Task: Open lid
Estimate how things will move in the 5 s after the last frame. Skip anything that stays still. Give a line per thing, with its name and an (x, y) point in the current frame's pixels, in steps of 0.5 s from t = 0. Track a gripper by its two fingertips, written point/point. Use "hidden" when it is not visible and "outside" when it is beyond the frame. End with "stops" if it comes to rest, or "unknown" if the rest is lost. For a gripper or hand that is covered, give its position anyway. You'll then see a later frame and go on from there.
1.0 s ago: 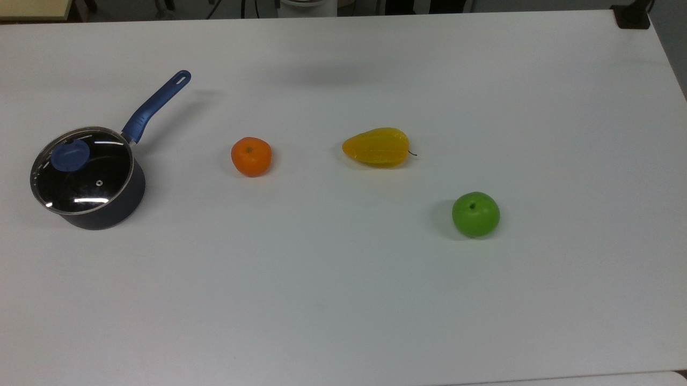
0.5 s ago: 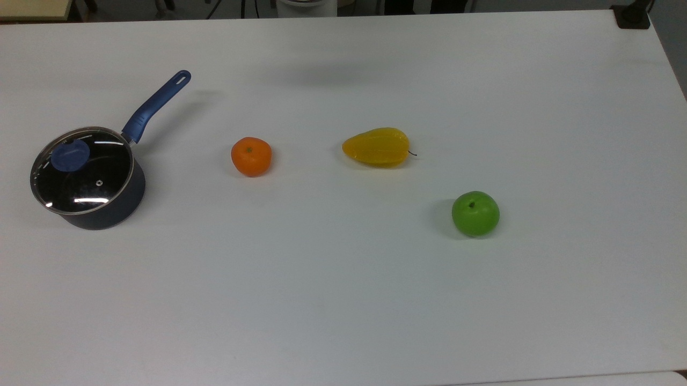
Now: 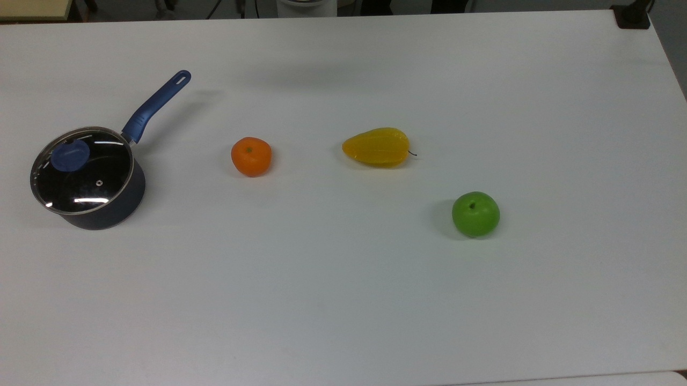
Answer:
glass lid with blue knob: (83, 170) (83, 170) (83, 170) (83, 170) (83, 170) (83, 171) (82, 172) (89, 168) (115, 155) (198, 152) (281, 164)
gripper: (174, 1)/(234, 10) (106, 32)/(161, 49) (73, 96)/(112, 124) (54, 125)/(87, 154) (56, 134)/(87, 163) (59, 143)/(90, 172) (62, 150)/(84, 171) (60, 149)/(82, 169) (73, 128)/(98, 148) (179, 132)/(210, 145) (268, 149)/(301, 157)

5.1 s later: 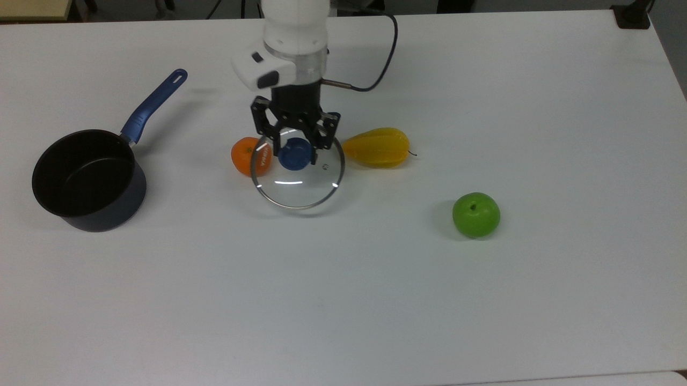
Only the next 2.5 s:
glass lid with blue knob: (297, 167) (308, 182) (312, 193) stops
gripper: (279, 153)/(312, 161) (295, 177)/(327, 184) (297, 182)/(329, 188) (289, 175)/(336, 184) (280, 111)/(333, 118) (254, 6)/(312, 11)

